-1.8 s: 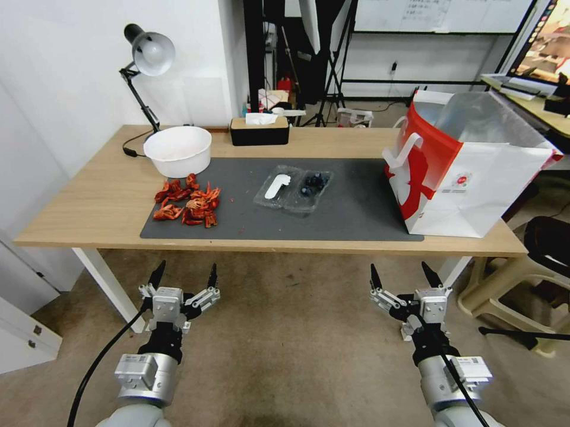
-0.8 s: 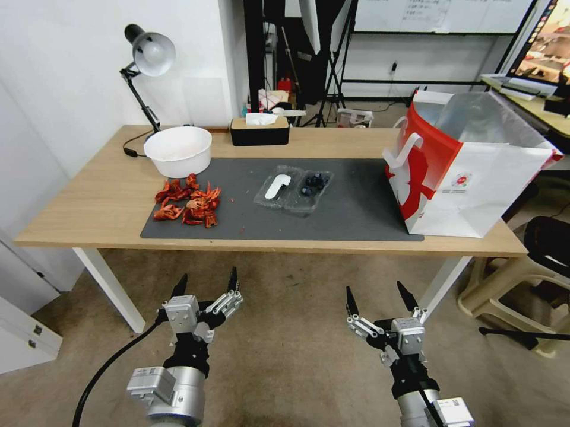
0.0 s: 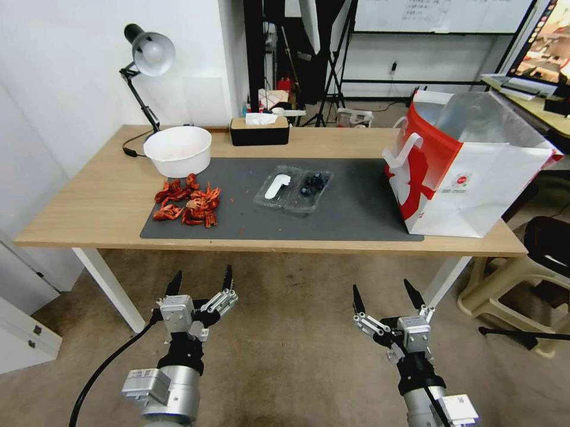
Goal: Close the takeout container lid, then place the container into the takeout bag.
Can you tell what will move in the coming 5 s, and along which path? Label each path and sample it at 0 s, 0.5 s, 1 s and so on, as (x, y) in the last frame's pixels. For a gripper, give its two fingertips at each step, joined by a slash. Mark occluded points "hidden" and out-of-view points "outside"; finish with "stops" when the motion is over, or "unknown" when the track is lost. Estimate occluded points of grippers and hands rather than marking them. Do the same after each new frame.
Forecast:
robot's right gripper: (404, 281)/(355, 287) (397, 258)/(353, 263) (364, 216)/(326, 220) (348, 190)/(311, 193) (350, 194)/(314, 198) (355, 200)/(320, 203) (365, 200)/(330, 201) (365, 198)/(329, 200) (358, 183)/(322, 185) (399, 205)/(358, 207) (415, 265)/(369, 268)

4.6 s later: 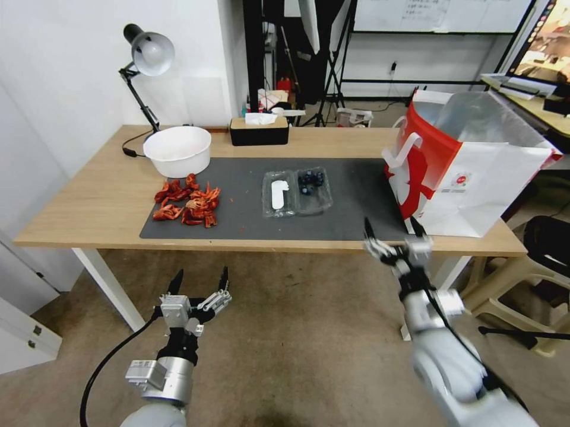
robot's left gripper: (184, 270)/(226, 267) (190, 274)/(231, 269) (222, 248)/(252, 238) (274, 226)/(297, 206) (287, 218)/(307, 192) (288, 220)/(309, 195) (285, 219)/(305, 194) (284, 217)/(304, 192) (286, 214)/(306, 189) (286, 208)/(303, 182) (294, 199)/(317, 179)
robot's right gripper: (411, 219)/(367, 222) (414, 268)/(368, 271) (401, 272)/(356, 278) (402, 278)/(356, 283) (403, 280)/(357, 284) (402, 281)/(356, 284) stops

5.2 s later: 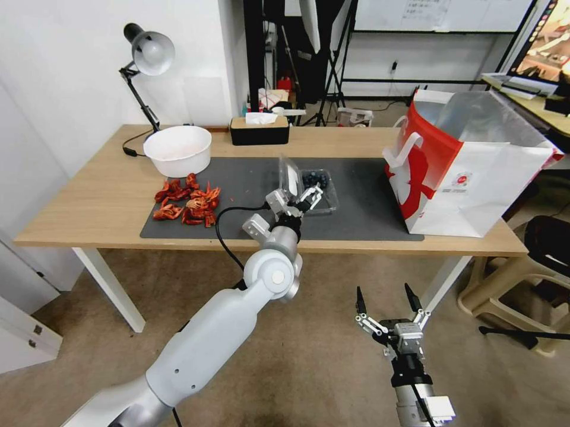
clear plastic takeout container: (307, 188) (311, 184) (319, 183) (322, 183) (324, 183) stops
robot's left gripper: (295, 197)/(319, 178) (298, 185)/(324, 169) (315, 183)/(348, 182) (326, 178)/(360, 180) (336, 183)/(367, 177) (331, 190)/(352, 177) (330, 192)/(336, 189) (329, 191)/(329, 191) stops
robot's right gripper: (404, 285)/(358, 288) (406, 284)/(360, 287) (409, 283)/(363, 286) (412, 283)/(366, 285) (412, 282)/(366, 284) (412, 275)/(365, 276) (418, 228)/(378, 223) (398, 203)/(369, 190) (379, 189)/(352, 175) (369, 178)/(339, 170) (358, 182)/(329, 179)

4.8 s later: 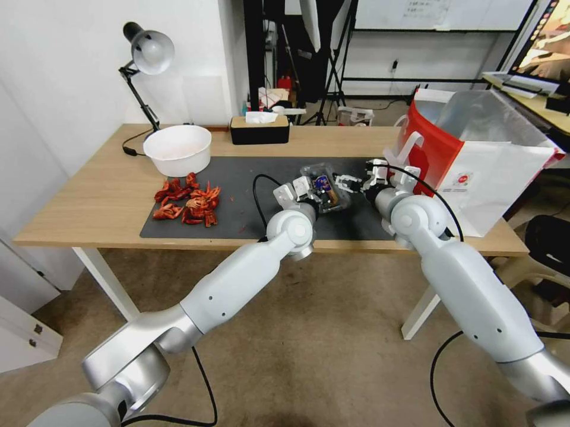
robot's right gripper: (363, 179)/(333, 174) (349, 188)/(322, 186) (349, 189)/(323, 187) (347, 187)/(322, 185) (344, 180)/(318, 176) (339, 178)/(314, 174) (338, 179)/(313, 175) (335, 182)/(311, 178) (331, 183)/(311, 179) (326, 182)/(320, 181) (325, 183)/(325, 183)

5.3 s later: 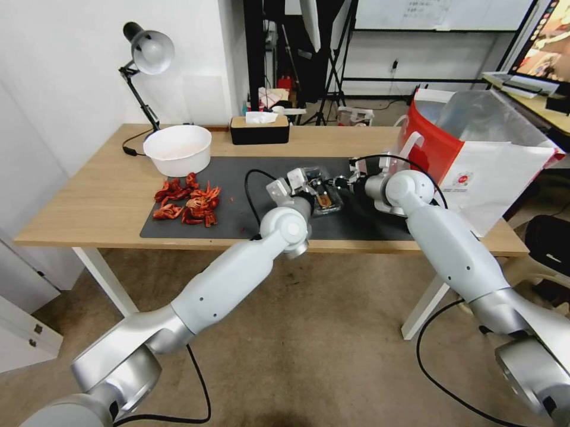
clear plastic takeout container: (319, 190) (320, 190) (320, 191) (326, 193) (329, 192) (331, 186) (340, 153) (381, 94) (458, 81) hidden hidden
robot's left gripper: (323, 181)/(323, 181) (297, 165)/(297, 165) (267, 171)/(286, 172) (228, 196)/(263, 200) (220, 226)/(255, 230) (206, 242)/(243, 245) (204, 250)/(241, 251) (202, 251)/(239, 252) (204, 251)/(241, 252) (209, 253)/(246, 255) (208, 253)/(245, 254)
robot's right gripper: (326, 182)/(326, 182) (329, 182)/(329, 182) (329, 183)/(329, 183) (329, 183)/(329, 183) (340, 186)/(340, 186) (338, 175)/(338, 174) (345, 137)/(345, 137) (392, 67)/(392, 67) (483, 21)/(483, 21) (506, 87)/(505, 86) (493, 103)/(479, 91)

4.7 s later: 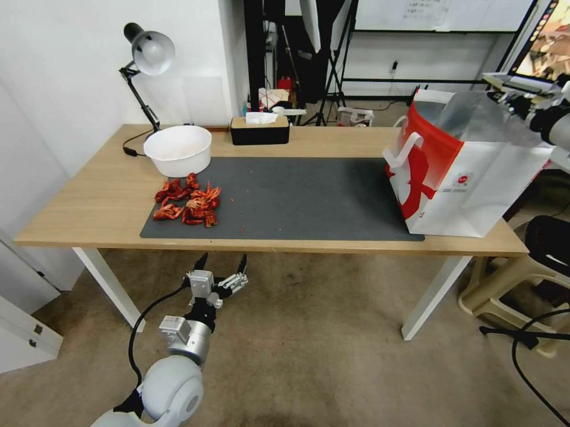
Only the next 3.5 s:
robot's right gripper: (503, 96)/(497, 90) (491, 91)/(466, 76) (481, 105)/(431, 115) (476, 184)/(427, 191) (458, 247)/(414, 248) (445, 259)/(403, 258) stops

